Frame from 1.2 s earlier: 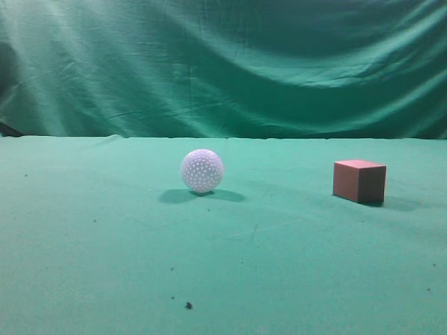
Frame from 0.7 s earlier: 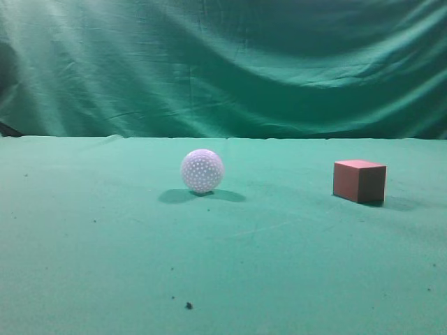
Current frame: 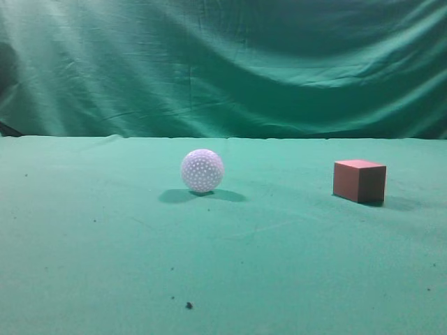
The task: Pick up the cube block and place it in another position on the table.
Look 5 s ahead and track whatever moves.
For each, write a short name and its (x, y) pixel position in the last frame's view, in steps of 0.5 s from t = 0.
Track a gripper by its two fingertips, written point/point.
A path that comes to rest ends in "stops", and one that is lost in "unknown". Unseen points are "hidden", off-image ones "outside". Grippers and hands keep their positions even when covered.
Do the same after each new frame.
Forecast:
red cube block: (359, 181) (359, 181) (359, 181) (359, 181) (359, 181) (359, 181) (348, 167) (337, 153) (329, 146) (328, 151) (327, 154)
black robot gripper: outside outside outside outside (351, 115)/(411, 112) (327, 178)/(389, 170) (323, 169)/(372, 163) (320, 156)/(356, 153) (318, 149)/(346, 147) outside outside

